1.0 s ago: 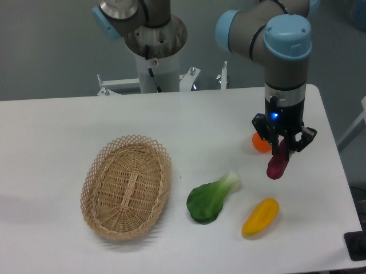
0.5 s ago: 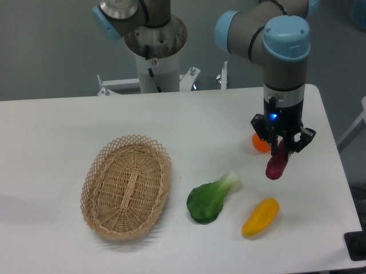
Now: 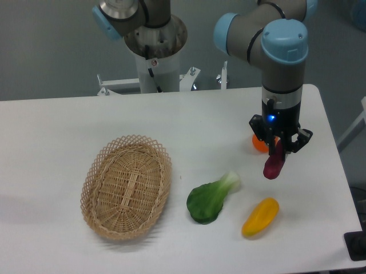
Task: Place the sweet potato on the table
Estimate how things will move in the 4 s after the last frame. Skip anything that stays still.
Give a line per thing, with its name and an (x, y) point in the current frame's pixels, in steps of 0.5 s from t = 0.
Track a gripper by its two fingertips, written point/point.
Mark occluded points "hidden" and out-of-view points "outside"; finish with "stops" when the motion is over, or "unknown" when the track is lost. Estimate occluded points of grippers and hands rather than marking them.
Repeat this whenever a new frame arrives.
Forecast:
purple sweet potato: (276, 159) (274, 163) (281, 167) (282, 170) (277, 170) stops
gripper: (281, 156)/(275, 154) (280, 160)/(274, 158) (295, 162)/(291, 159) (288, 168)/(283, 165) (281, 167)/(276, 163) (295, 173)/(272, 155) (313, 168)/(285, 152) (347, 149)/(312, 137) (358, 126)/(326, 108)

